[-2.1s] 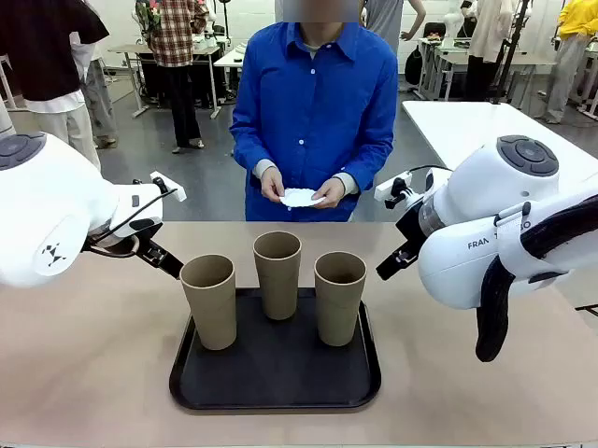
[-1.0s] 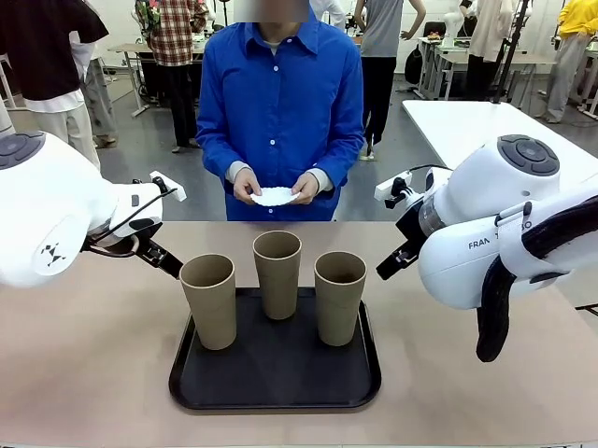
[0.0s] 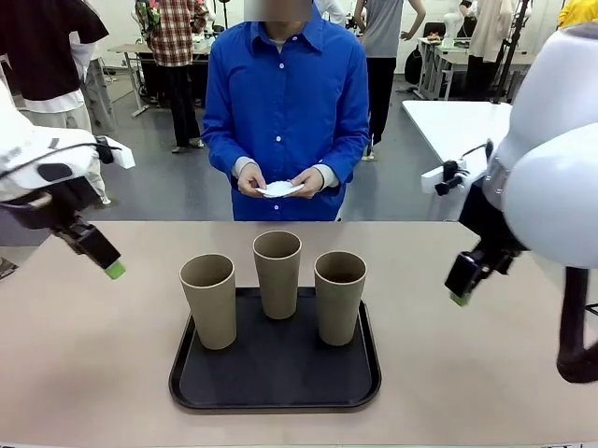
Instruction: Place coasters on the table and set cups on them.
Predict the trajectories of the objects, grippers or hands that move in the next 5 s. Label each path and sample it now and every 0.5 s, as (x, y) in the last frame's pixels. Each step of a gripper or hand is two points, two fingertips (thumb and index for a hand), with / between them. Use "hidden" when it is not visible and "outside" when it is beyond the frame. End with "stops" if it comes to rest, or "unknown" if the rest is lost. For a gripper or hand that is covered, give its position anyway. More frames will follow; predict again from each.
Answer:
white scalloped coaster: (278, 189) (280, 187) (281, 187) (281, 188) (281, 189) (282, 190) (272, 192) (226, 198) (170, 206) (128, 231) (103, 262)
hand on the left: (264, 188)/(266, 194) (266, 185)/(267, 193) (269, 184)/(268, 192) (269, 186)/(269, 193) (268, 187)/(268, 194) (269, 189)/(270, 196) (258, 189)/(258, 197) (213, 196)/(208, 200) (160, 203)/(147, 203) (121, 226)/(106, 222) (103, 249)/(89, 243)
robot's left gripper: (123, 272)/(93, 248) (112, 271)/(80, 249) (49, 216)/(50, 226) outside/(20, 275) outside stops
robot's right gripper: (492, 267)/(453, 294) (511, 276)/(470, 304) (547, 281)/(535, 277) (569, 278)/outside (584, 274)/outside (574, 278)/outside stops

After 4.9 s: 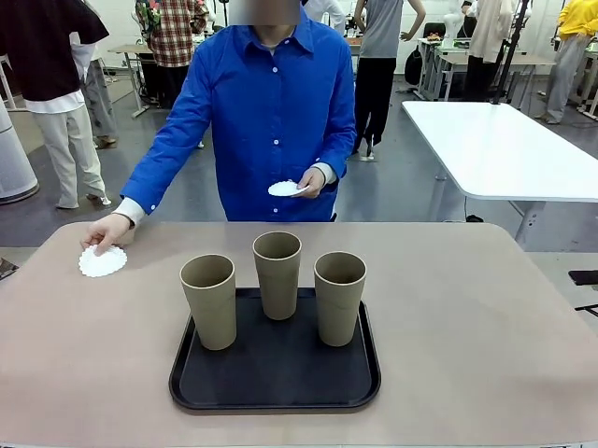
white scalloped coaster: (289, 189) (283, 189) (271, 189) (266, 189) (273, 191) (278, 191) (281, 191) stops
hand on the left: (98, 252)/(84, 246) (124, 236)/(110, 229) (204, 205)/(200, 207) (255, 187)/(256, 194) (261, 187)/(262, 195) (266, 188)/(267, 196) (268, 188)/(270, 196) stops
hand on the right: (299, 187)/(293, 195) (293, 188)/(289, 196) (281, 186)/(278, 195) (277, 186)/(275, 195) (286, 187)/(285, 196) (291, 188)/(290, 197) (294, 188)/(293, 196) stops
robot's left gripper: outside outside outside outside outside (65, 268)/(71, 254) (100, 258)/(100, 222) (100, 260)/(101, 225) (113, 259)/(118, 229) (113, 259)/(133, 227) (143, 283)/(158, 254)

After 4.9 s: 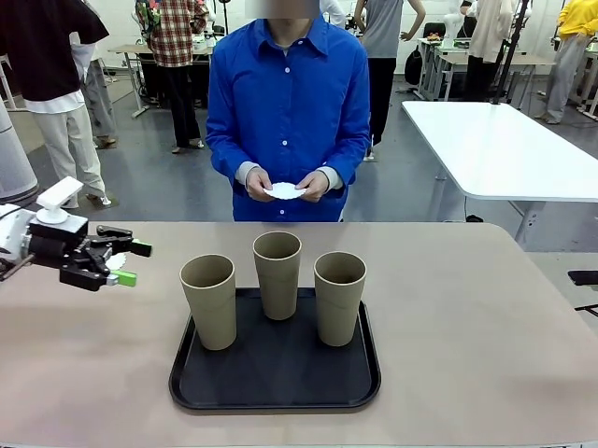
tall tan cup: (210, 301) (210, 301) (210, 301) (210, 301) (210, 301) (210, 301) (210, 301) (210, 301) (211, 301) (211, 301) (193, 263)
robot's left gripper: (135, 281)/(152, 253) (164, 302)/(178, 273) (166, 307)/(180, 278) (168, 310)/(183, 280) (168, 318)/(186, 287) (180, 326)/(198, 295) (193, 322)/(211, 291) (202, 327)/(221, 297) (211, 330)/(227, 306) (215, 330)/(229, 310) (199, 310)/(220, 280)

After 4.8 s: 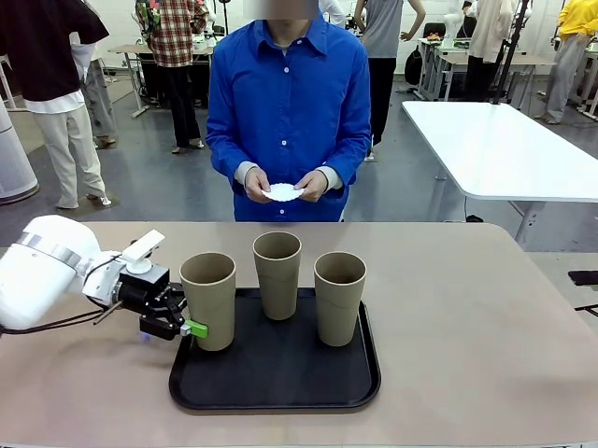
tall tan cup: (209, 300) (169, 207) (120, 178) (68, 165) (15, 157) (22, 157) (57, 159) (65, 181) (73, 204) (81, 214) (88, 215)
robot's left gripper: (208, 332)/(227, 304) (172, 247)/(194, 215) (164, 232)/(186, 201) (80, 201)/(93, 175) (26, 187)/(33, 166) (27, 187)/(33, 166) (67, 181)/(70, 167) (77, 214)/(84, 203) (75, 234)/(88, 221) (92, 240)/(105, 224) (93, 239)/(105, 223)

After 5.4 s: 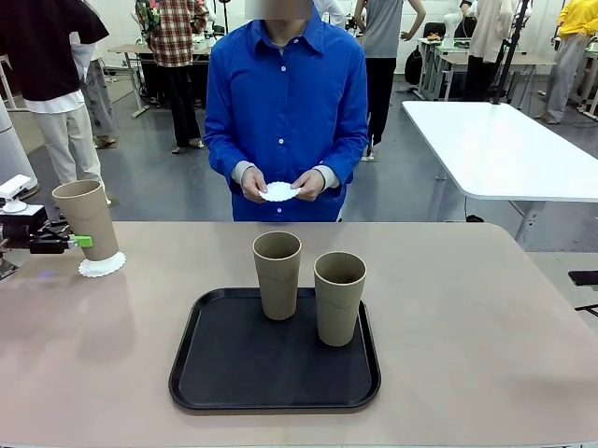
tall tan cup: (89, 218) (84, 223) (83, 227) (86, 233) stops
robot's left gripper: (93, 241)/(106, 225) (87, 250)/(102, 230) (87, 252)/(101, 232) (91, 257)/(104, 239) (91, 256)/(105, 237) (89, 256)/(104, 237) (89, 256)/(104, 237) (87, 261)/(104, 242) (77, 266)/(96, 246) (59, 261)/(77, 241) (39, 239)/(47, 217)

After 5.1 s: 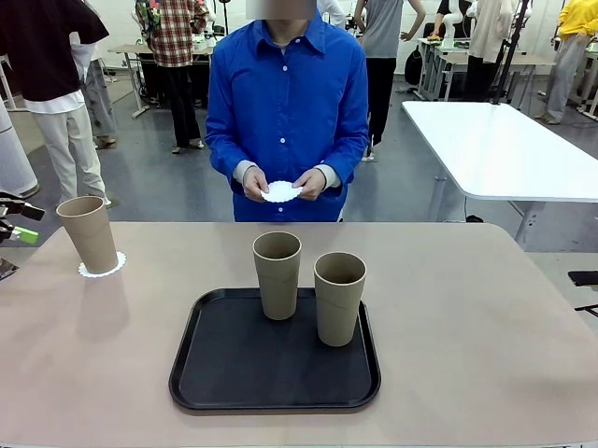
robot's left gripper: (37, 238)/(45, 216) (23, 227)/(30, 202) (6, 231)/(12, 204) (6, 235)/(13, 208) (7, 234)/(13, 208) (6, 234)/(13, 208) outside outside outside outside outside

